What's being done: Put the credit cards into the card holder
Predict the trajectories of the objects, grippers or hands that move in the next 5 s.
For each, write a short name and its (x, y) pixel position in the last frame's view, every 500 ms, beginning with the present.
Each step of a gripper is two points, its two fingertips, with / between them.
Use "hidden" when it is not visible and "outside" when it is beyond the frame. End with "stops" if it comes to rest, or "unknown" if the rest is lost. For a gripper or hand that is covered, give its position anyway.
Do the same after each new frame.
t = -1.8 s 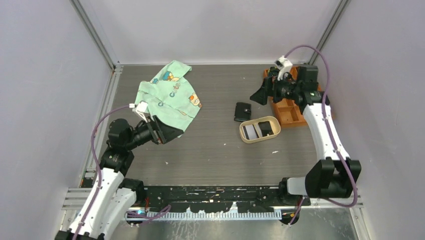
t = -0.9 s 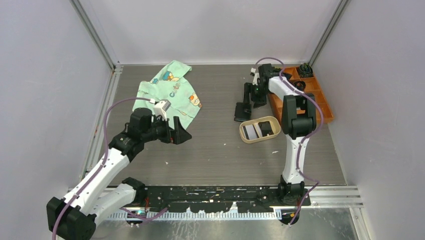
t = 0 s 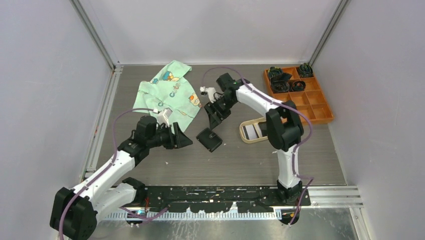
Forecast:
robot's left gripper: (185, 142)/(192, 142) (192, 141)/(196, 139) (199, 140)/(201, 139) (203, 139)/(204, 138) (204, 139)/(205, 138) (203, 139)/(205, 138) (197, 132)/(202, 131) (189, 144)/(198, 145) (194, 145)/(203, 153) (200, 148)/(210, 159) (205, 144)/(217, 156)
robot's right gripper: (211, 128)/(217, 123) (216, 138)/(211, 128) (212, 138)/(208, 131) (212, 140)/(210, 136) (212, 139)/(212, 139) (215, 143)/(215, 143) (218, 145)/(218, 145) (215, 144)/(215, 144) stops

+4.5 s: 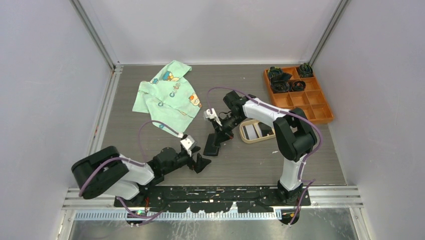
black card holder: (212, 145) (212, 145) (212, 143) (212, 143) (212, 143) (212, 143) (210, 145) (209, 146) (207, 147) (205, 152) (205, 152)
robot's left gripper: (201, 148)/(211, 160) (205, 143)/(217, 155) (204, 141)/(214, 149) (204, 142)/(212, 148) (205, 143)/(207, 144) (203, 144)/(204, 144) (198, 147)/(198, 147) (198, 148)/(198, 148) (195, 151)/(196, 151) (190, 155)/(190, 155) (189, 156)/(190, 156)
robot's right gripper: (214, 144)/(214, 144) (213, 144)/(213, 144) (214, 143)/(214, 143) (217, 143)/(217, 143) (219, 145)/(219, 144) (231, 154)/(227, 148) (222, 144)/(221, 139) (224, 151)/(223, 149) (226, 152)/(225, 150) (219, 147)/(219, 143) (215, 152)/(214, 150)

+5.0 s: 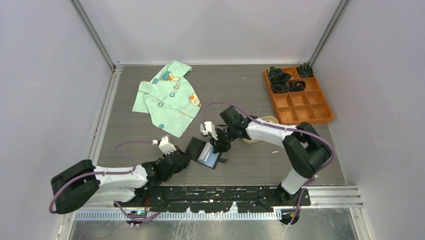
robot's left gripper: (189, 156)/(190, 156) (190, 156)/(191, 156) (190, 155)/(191, 155) (183, 154)/(190, 153) (187, 155)/(199, 159) (195, 152)/(209, 162) (200, 151)/(214, 161) (201, 154)/(216, 163) (203, 155)/(214, 162) (200, 156)/(209, 160) (196, 154)/(205, 155)
robot's right gripper: (214, 152)/(213, 149) (206, 146)/(207, 142) (211, 152)/(210, 146) (217, 153)/(215, 146) (219, 156)/(216, 147) (221, 151)/(219, 142) (223, 150)/(221, 140) (223, 150)/(221, 141) (223, 149)/(221, 140) (224, 151)/(221, 142) (220, 155)/(218, 147)

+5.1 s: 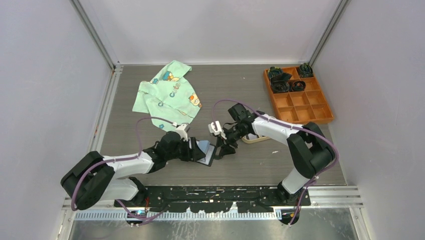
robot's left gripper: (197, 154)/(205, 155) (199, 156)/(206, 156) (200, 156)/(206, 156) (200, 156)/(207, 156) (202, 156)/(208, 156) (202, 156)/(209, 156) (202, 156)/(209, 155) (202, 157)/(207, 156) (196, 155)/(203, 154) (188, 152)/(194, 151) (191, 160)/(197, 159)
robot's right gripper: (219, 156)/(216, 147) (213, 149)/(213, 143) (211, 143)/(211, 139) (211, 143)/(211, 140) (210, 144)/(211, 140) (209, 145)/(209, 141) (206, 145)/(207, 142) (203, 146)/(205, 142) (211, 148)/(211, 138) (211, 151)/(212, 142) (211, 147)/(211, 145)

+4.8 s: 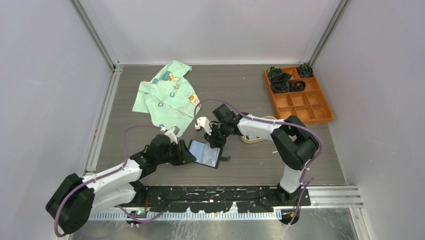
robot's left gripper: (190, 159)/(195, 158) (193, 160)/(199, 159) (189, 156)/(195, 155) (184, 154)/(189, 154) (182, 157)/(190, 156) (185, 157)/(192, 157) (185, 148)/(194, 149) (196, 150)/(203, 149) (213, 142)/(220, 142) (231, 141)/(238, 141) (237, 137)/(244, 137)
robot's right gripper: (211, 147)/(212, 144) (206, 147)/(207, 145) (196, 148)/(199, 144) (183, 143)/(188, 141) (208, 129)/(211, 122) (243, 114)/(248, 108) (250, 122)/(256, 121) (251, 130)/(258, 129) (251, 131)/(257, 131) (253, 130)/(259, 130) (248, 133)/(254, 133)

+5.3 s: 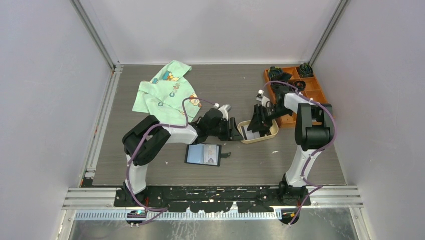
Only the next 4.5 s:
robot's left gripper: (236, 139)/(243, 138) (238, 137)/(244, 137) (240, 137)/(245, 137) (239, 137)/(244, 137) (240, 137)/(244, 137) (240, 137)/(244, 137) (237, 131)/(243, 132) (216, 136)/(223, 139) (204, 145)/(210, 147) (203, 145)/(210, 147)

